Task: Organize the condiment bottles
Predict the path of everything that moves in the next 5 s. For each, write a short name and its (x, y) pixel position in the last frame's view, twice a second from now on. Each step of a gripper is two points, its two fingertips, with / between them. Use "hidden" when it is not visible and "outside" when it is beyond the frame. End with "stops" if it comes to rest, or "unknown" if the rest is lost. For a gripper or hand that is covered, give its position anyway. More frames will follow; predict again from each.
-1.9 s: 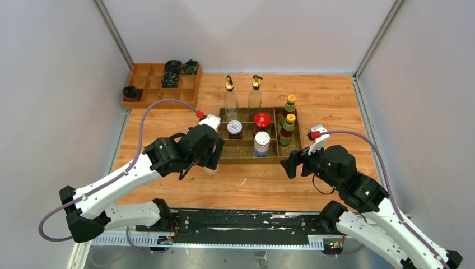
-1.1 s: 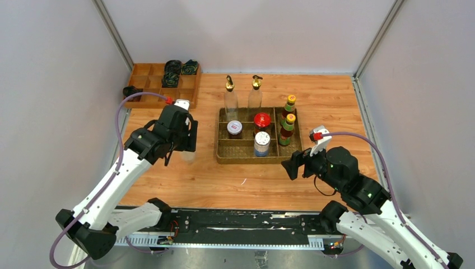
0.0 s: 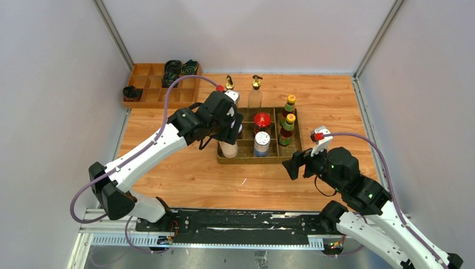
robot's left gripper: (219, 131)/(236, 137) (225, 126)/(242, 133) (225, 131)/(242, 138) (226, 134)/(243, 140) (227, 137)/(243, 143) (229, 136)/(245, 143) (229, 136)/(245, 143) (227, 134)/(245, 141) (217, 127)/(239, 135) (195, 145)/(218, 152) (187, 156)/(210, 160)
robot's right gripper: (283, 161)/(301, 152) (283, 161)/(302, 152) (283, 161)/(302, 152) (283, 161)/(302, 152) (283, 161)/(302, 152) (283, 161)/(302, 152) (283, 161)/(302, 152) (283, 161)/(302, 153) (286, 159)/(305, 151) (292, 162)/(311, 157) (301, 170)/(320, 167)

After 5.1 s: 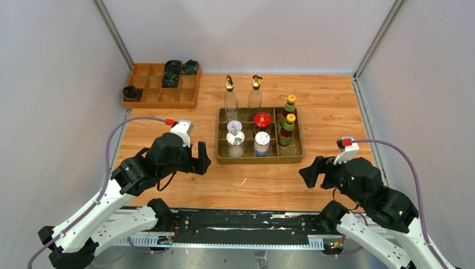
robot's left gripper: (188, 156)/(210, 161) (204, 144)/(224, 149) (219, 135)/(234, 139) (200, 130)/(218, 127) (202, 143)/(212, 141) (205, 146)/(215, 145) (206, 150)/(216, 150) (207, 148)/(217, 148) (207, 142)/(217, 142) (213, 131)/(224, 131) (214, 135)/(224, 135)
robot's right gripper: (300, 170)/(320, 167) (277, 160)/(294, 152) (276, 141)/(292, 136) (298, 130)/(314, 132) (297, 139)/(309, 143) (294, 144)/(306, 147) (296, 149)/(306, 151) (296, 148)/(306, 150) (294, 141)/(304, 142) (294, 137)/(304, 139) (294, 135)/(304, 137)

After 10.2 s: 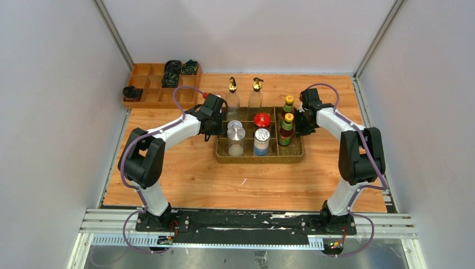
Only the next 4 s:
robot's left gripper: (218, 132)/(219, 132) (217, 132)/(218, 132) (217, 132)/(218, 132) (217, 133)/(218, 133) (213, 129)/(219, 128) (208, 128)/(220, 128) (195, 119)/(217, 118) (184, 126)/(207, 126) (182, 133)/(205, 132)
robot's right gripper: (298, 134)/(299, 134) (298, 135)/(298, 135) (298, 135)/(298, 135) (298, 135)/(298, 135) (298, 132)/(301, 132) (298, 126)/(309, 127) (310, 119)/(323, 121) (309, 123)/(326, 124) (304, 132)/(321, 132)

